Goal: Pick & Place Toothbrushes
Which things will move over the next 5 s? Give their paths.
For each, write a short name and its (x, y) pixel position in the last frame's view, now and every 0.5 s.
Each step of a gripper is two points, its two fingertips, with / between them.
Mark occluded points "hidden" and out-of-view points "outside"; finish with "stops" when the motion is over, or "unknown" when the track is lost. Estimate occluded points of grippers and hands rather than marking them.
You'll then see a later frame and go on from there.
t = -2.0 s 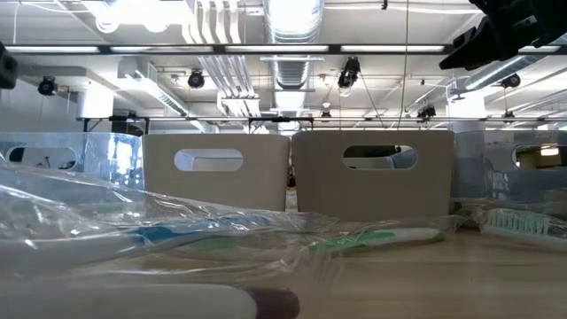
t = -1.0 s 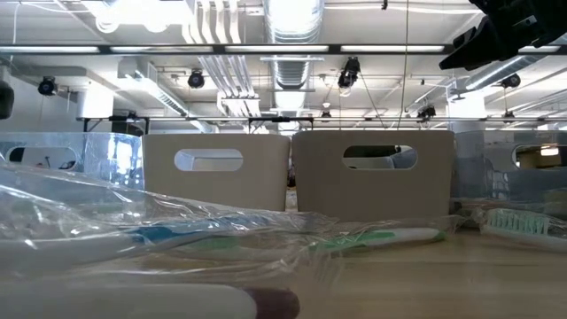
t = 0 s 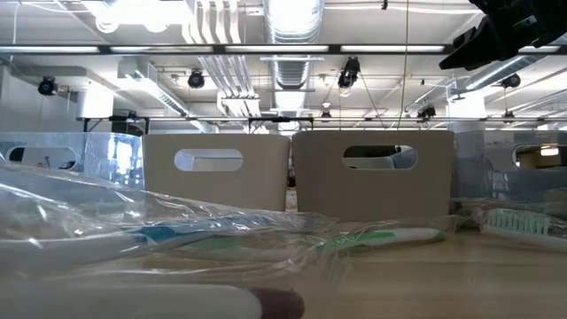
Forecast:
wrapped purple toothbrush: hidden hidden (151, 4) (236, 37) (242, 66) (230, 91) (229, 117) (224, 144) (213, 160) hidden hidden
robot's left gripper: outside outside outside (249, 47)/(250, 45) (252, 61)/(254, 59) (235, 95)/(238, 93) (229, 127)/(233, 125) (225, 146)/(228, 144) (220, 168)/(223, 167) (218, 179)/(222, 178) (219, 179)/(229, 175)

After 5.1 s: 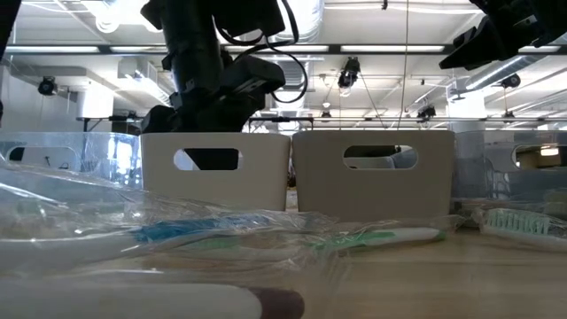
robot's left gripper: (217, 180)/(230, 175) (222, 156)/(239, 147) (218, 94)/(231, 77) (95, 40)/(105, 17) (127, 74)/(138, 68) (200, 106)/(209, 102) (226, 116)/(236, 114) (232, 139)/(244, 135) (229, 162)/(243, 160) (227, 185)/(241, 183) (223, 200)/(237, 200)

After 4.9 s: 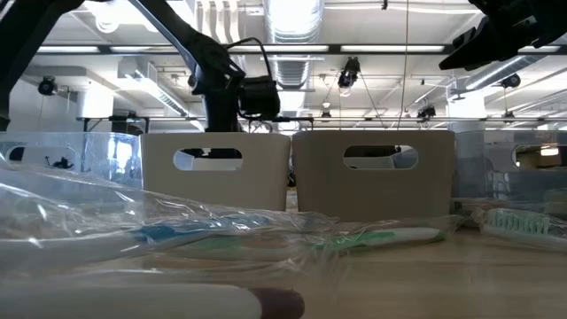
wrapped green toothbrush: hidden hidden hidden hidden hidden hidden (235, 76) (203, 41) (181, 45) (152, 75) (115, 101)
robot's left gripper: (224, 197)/(238, 197) (225, 205)/(236, 205) (229, 204)/(234, 204) (232, 191)/(237, 191) (240, 176)/(244, 177) (231, 143)/(233, 145) (244, 71)/(247, 71) (210, 32)/(214, 30) (185, 51)/(190, 49) (154, 81)/(159, 80) (132, 110)/(137, 110)

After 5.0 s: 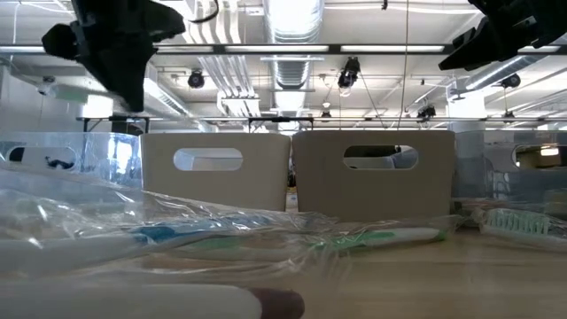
wrapped green toothbrush: (115, 101) (99, 118) (88, 138) hidden hidden hidden hidden hidden hidden hidden hidden
robot's left gripper: (132, 110)/(137, 110) (117, 131)/(122, 131) (119, 133)/(123, 133) (107, 173)/(111, 173) (105, 189)/(109, 189) (99, 193)/(107, 193) (92, 191)/(107, 191) (108, 154)/(123, 145) (163, 102)/(172, 92) (164, 117)/(173, 115) (160, 127)/(167, 127)

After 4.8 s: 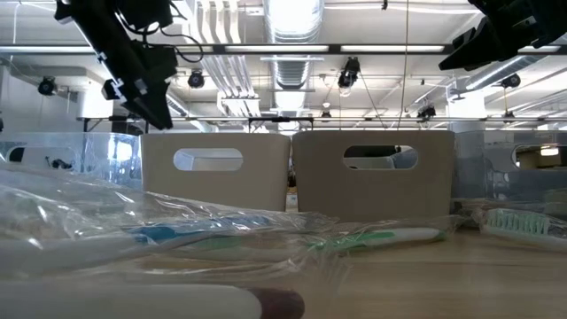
wrapped orange toothbrush: hidden hidden hidden hidden hidden hidden hidden hidden (211, 112) (259, 65) (303, 37)
robot's left gripper: (161, 125)/(169, 124) (147, 142)/(154, 144) (135, 161)/(140, 162) (141, 184)/(145, 185) (130, 193)/(133, 193) (126, 202)/(129, 203) (130, 203)/(130, 203) (156, 164)/(156, 164) (208, 112)/(208, 112) (247, 72)/(246, 73) (295, 35)/(294, 37)
robot's right gripper: (440, 68)/(440, 68) (440, 68)/(440, 68) (440, 68)/(440, 68) (440, 68)/(440, 68) (440, 68)/(440, 68) (440, 68)/(440, 68) (440, 68)/(440, 68) (440, 68)/(440, 68) (440, 68)/(440, 68) (439, 66)/(439, 66) (427, 58)/(427, 58)

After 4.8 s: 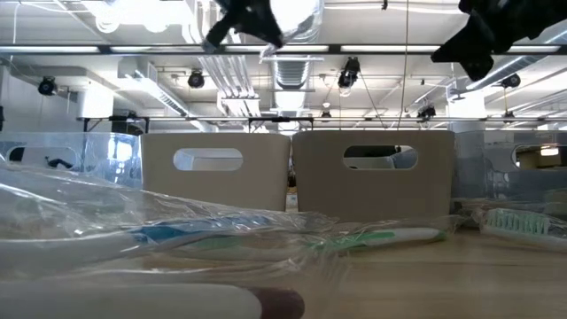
wrapped orange toothbrush: (288, 37) (324, 37) (361, 36) (383, 35) (384, 34) (383, 32) (380, 50) (396, 56) (426, 75) (447, 97) (459, 111)
robot's left gripper: (281, 41)/(280, 42) (318, 41)/(317, 42) (359, 24)/(358, 26) (362, 23)/(361, 25) (365, 22)/(364, 24) (365, 23)/(364, 25) (367, 21)/(360, 33) (345, 28)/(339, 48) (293, 78)/(288, 79) (258, 79)/(259, 73) (224, 64)/(225, 54)
robot's right gripper: (431, 59)/(431, 60) (422, 43)/(422, 44) (414, 14)/(411, 29) (387, 7)/(384, 29) (362, 9)/(360, 33) (348, 12)/(346, 31) (349, 18)/(349, 20) (362, 36)/(362, 38) (384, 60)/(384, 62) (391, 89)/(392, 90) (402, 117)/(403, 119)

